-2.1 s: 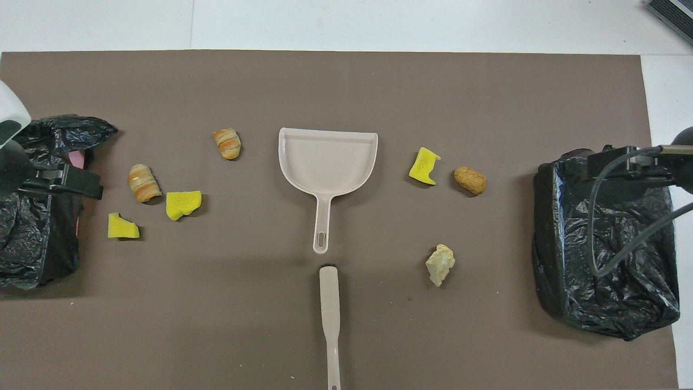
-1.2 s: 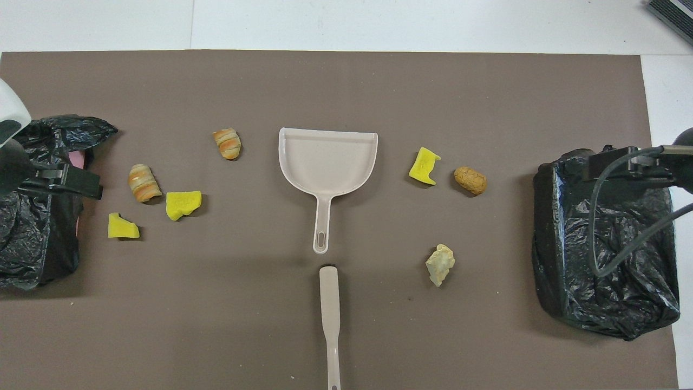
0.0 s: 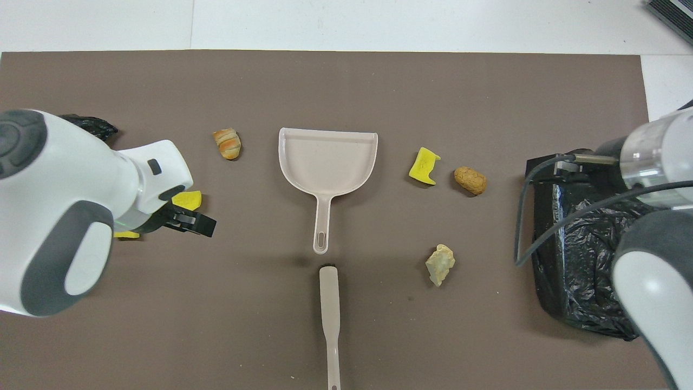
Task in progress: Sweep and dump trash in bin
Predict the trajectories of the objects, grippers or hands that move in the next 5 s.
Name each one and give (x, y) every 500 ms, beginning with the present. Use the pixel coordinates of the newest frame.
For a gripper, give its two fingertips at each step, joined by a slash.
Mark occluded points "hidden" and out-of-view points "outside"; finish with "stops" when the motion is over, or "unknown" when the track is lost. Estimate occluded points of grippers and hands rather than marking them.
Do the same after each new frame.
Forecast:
beige dustpan: (327, 178) (327, 178) (327, 178) (327, 178) (327, 178) (326, 175) (348, 150) (355, 154) (363, 170) (362, 178) (358, 177)
beige hand brush: (330, 326) (330, 326) (330, 326) (330, 326) hidden hidden (297, 292) (249, 276) (186, 259) (108, 254) (111, 256)
robot's left gripper: (206, 228)/(159, 215) (286, 274)/(245, 257) (332, 328)/(293, 316) (358, 364)/(317, 355) (352, 364)/(320, 358) (331, 348)/(320, 347) (308, 322)/(296, 322) (268, 297)/(255, 299) (200, 281)/(187, 285) (118, 274)/(105, 280) (124, 278)/(110, 283)
robot's right gripper: (581, 185)/(526, 177) (463, 179)/(414, 177) (392, 185)/(349, 180) (346, 209)/(305, 206) (333, 220)/(303, 219) (331, 215)/(317, 214) (360, 190)/(346, 191) (373, 191)/(360, 199) (412, 185)/(407, 198) (410, 181)/(408, 194) (408, 181)/(406, 194)

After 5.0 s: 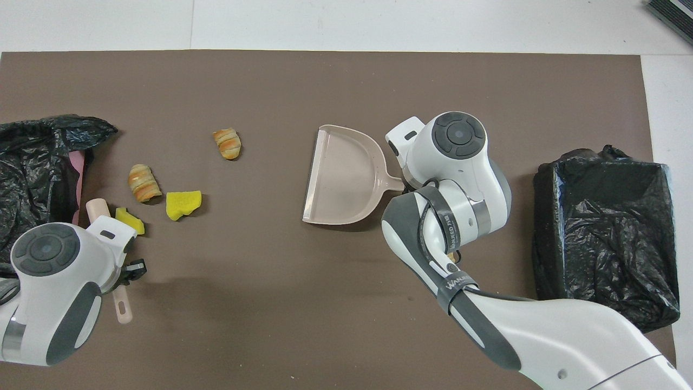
beige dustpan: (358, 177) (358, 181) (368, 186) (378, 192) stops
beige hand brush: (109, 258) (143, 230) (197, 227) (253, 227) (301, 229) (322, 211) (284, 188) (206, 171) (147, 163) (174, 164) (223, 174)
striped croissant piece: (144, 183) (156, 168) (171, 158) (185, 149) (188, 147) (188, 147) (188, 147) hidden (188, 147) (205, 145) (251, 149)
short striped croissant piece: (226, 143) (226, 143) (226, 143) (226, 143) (226, 143) (226, 143) (226, 143) hidden (226, 143) (233, 142) (274, 135)
large yellow sponge piece: (183, 204) (195, 199) (238, 208) (283, 219) (325, 221) (357, 226) (360, 226) stops
small yellow sponge wedge: (129, 222) (160, 196) (217, 193) (275, 192) (319, 193) (382, 198) (390, 197) stops
robot's left gripper: (122, 279)/(109, 284) (157, 250)/(145, 254) (197, 241)/(186, 242) (268, 248)/(257, 249) (312, 253)/(301, 254) (341, 231)/(330, 234) (299, 209)/(287, 213) (214, 192)/(201, 196) (148, 187)/(136, 188) (181, 187)/(169, 187) (225, 198)/(213, 196)
robot's right gripper: (408, 181)/(406, 194) (410, 180)/(409, 193) (426, 177)/(427, 191) (432, 177)/(434, 190) stops

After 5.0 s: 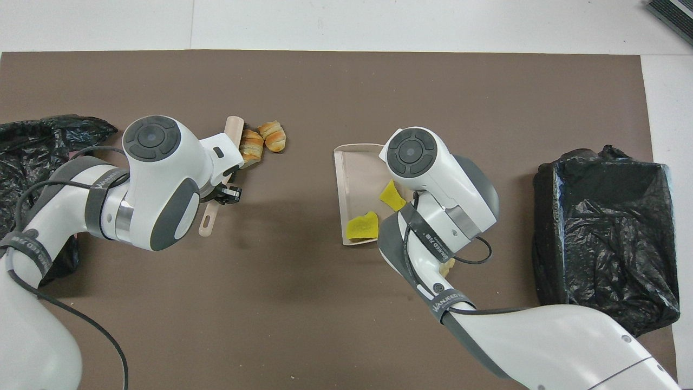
beige hand brush: (221, 173) (261, 185) (287, 190) (271, 172) (265, 167) (293, 184) (316, 204) (294, 187) (279, 174) (308, 198) (320, 209)
striped croissant piece: (249, 148) (293, 164) (321, 174) (320, 171) (319, 169) (332, 177) (357, 194) (367, 202) stops
short striped croissant piece: (273, 135) (301, 130) (310, 128) (310, 128) (317, 133) (325, 140) (323, 142) (323, 143) (324, 143) (326, 154) (323, 160)
large yellow sponge piece: (363, 225) (363, 225) (363, 225) (363, 225) (363, 225) (367, 224) (375, 222) (379, 221) stops
robot's left gripper: (223, 198)/(212, 196) (258, 210)/(248, 206) (292, 230)/(282, 225) (263, 191)/(251, 187) (263, 190)/(253, 185) (284, 214)/(275, 208) (327, 250)/(317, 244) (293, 213)/(282, 209) (275, 197)/(265, 193) (297, 221)/(288, 215) (323, 241)/(313, 235)

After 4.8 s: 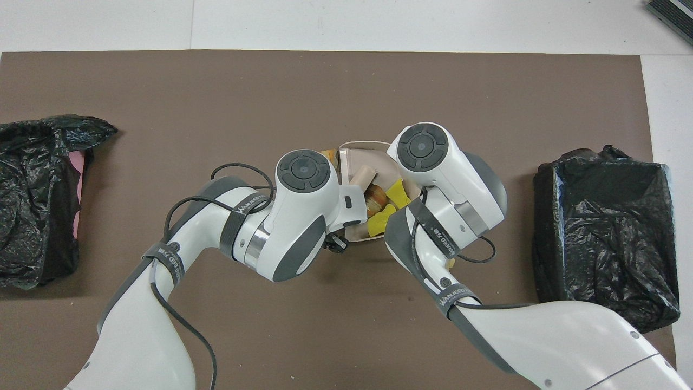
beige dustpan: (389, 190) (389, 190) (389, 190) (389, 190) (389, 190) (391, 186) (424, 166) (490, 152) (563, 168) (639, 219) (671, 242)
beige hand brush: (330, 217) (301, 195) (273, 187) (308, 212) (320, 222) (291, 223) (281, 274) (285, 317) (290, 330) stops
striped croissant piece: (370, 200) (368, 200) (368, 200) (369, 200) (370, 200) (370, 197) (399, 177) (460, 164) (528, 182) (601, 230) (619, 250)
short striped croissant piece: (323, 160) (323, 160) (323, 160) (351, 166) (368, 169) (368, 164) (402, 143) (468, 126) (540, 140) (610, 192) (636, 215)
large yellow sponge piece: (381, 220) (381, 220) (381, 220) (382, 220) (382, 220) (383, 216) (413, 199) (475, 190) (544, 211) (617, 259) (646, 282)
small yellow sponge wedge: (397, 194) (397, 194) (397, 194) (398, 194) (398, 194) (400, 192) (432, 176) (498, 167) (572, 188) (649, 235) (677, 253)
robot's left gripper: (325, 242)/(316, 235) (294, 222)/(284, 217) (270, 214)/(260, 210) (306, 248)/(296, 243) (317, 252)/(307, 246) (290, 245)/(278, 242) (281, 306)/(269, 305) (293, 351)/(281, 351) (299, 361)/(287, 362) (305, 352)/(281, 356) (302, 284)/(262, 295)
robot's right gripper: (442, 176)/(443, 189) (442, 176)/(444, 189) (442, 176)/(444, 189) (442, 176)/(444, 189) (442, 176)/(444, 189) (443, 176)/(444, 189) (476, 158)/(475, 172) (550, 154)/(547, 169) (645, 179)/(641, 197) outside outside

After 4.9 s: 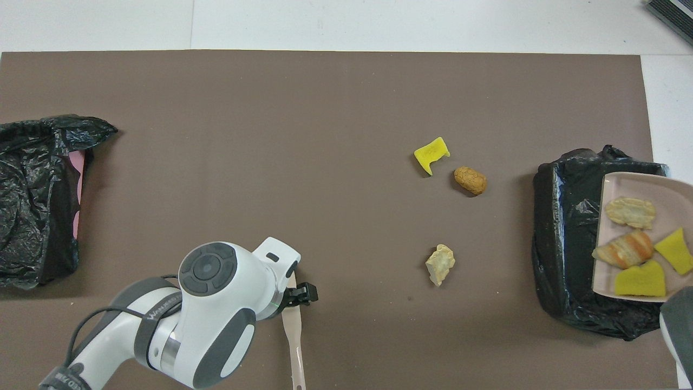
beige dustpan: (666, 241) (691, 247) (692, 246) (692, 244) (692, 240) (692, 234) (675, 216) (582, 185) (469, 160) (395, 151) (341, 153)
striped croissant piece: (624, 249) (600, 255) (592, 254) (585, 252) (584, 251) (584, 251) (584, 251) (584, 251) hidden (584, 251) (584, 251)
short striped croissant piece: (630, 212) (660, 227) (633, 215) (602, 199) (596, 198) (596, 199) (596, 199) hidden hidden (596, 199) (596, 199)
large yellow sponge piece: (640, 280) (668, 290) (649, 272) (625, 252) (618, 248) (617, 246) (623, 245) (623, 245) hidden (625, 246) (625, 246)
small yellow sponge wedge: (675, 251) (689, 257) (685, 261) (680, 264) (653, 254) (629, 242) (631, 235) (632, 235) hidden (632, 235) (632, 235)
robot's left gripper: (306, 301)/(265, 312) (282, 227)/(242, 240) (229, 178)/(187, 189) (166, 171)/(119, 177) (131, 173)/(78, 175) (96, 185)/(38, 185) (87, 184)/(26, 182) (86, 184)/(25, 182) (92, 188)/(33, 186) (95, 194)/(36, 189) (93, 194)/(34, 190)
robot's right gripper: outside outside outside outside outside outside outside (674, 192)/(667, 211) (522, 204)/(509, 216) (420, 199)/(404, 202) (337, 207)/(322, 205)

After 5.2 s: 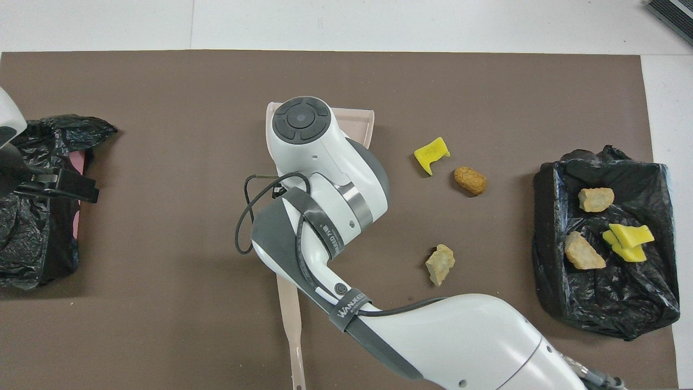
beige dustpan: (317, 159) (290, 172) (289, 179) (289, 180) (289, 180) (289, 180) (289, 180) (289, 180) (289, 180) (290, 180) (282, 170)
beige hand brush: (291, 327) (291, 327) (291, 327) (291, 327) (291, 327) (291, 327) (293, 327) (318, 326) (370, 324) (462, 303) (481, 305)
robot's left gripper: (91, 194)/(33, 190) (90, 194)/(32, 191) (93, 195)/(34, 190) (91, 195)/(32, 191) (95, 193)/(36, 189) (162, 185)/(108, 176) (244, 191)/(197, 183) (293, 204)/(252, 200) (300, 215)/(261, 212) (290, 221)/(275, 220) (277, 215)/(263, 213)
robot's right gripper: (318, 209)/(304, 208) (292, 223)/(278, 222) (299, 221)/(279, 220) (312, 237)/(279, 236) (323, 324)/(278, 326) (321, 371)/(280, 377) (314, 373)/(293, 376) (309, 374)/(296, 375) (359, 379)/(346, 377) (460, 351)/(446, 348) (491, 347)/(479, 343)

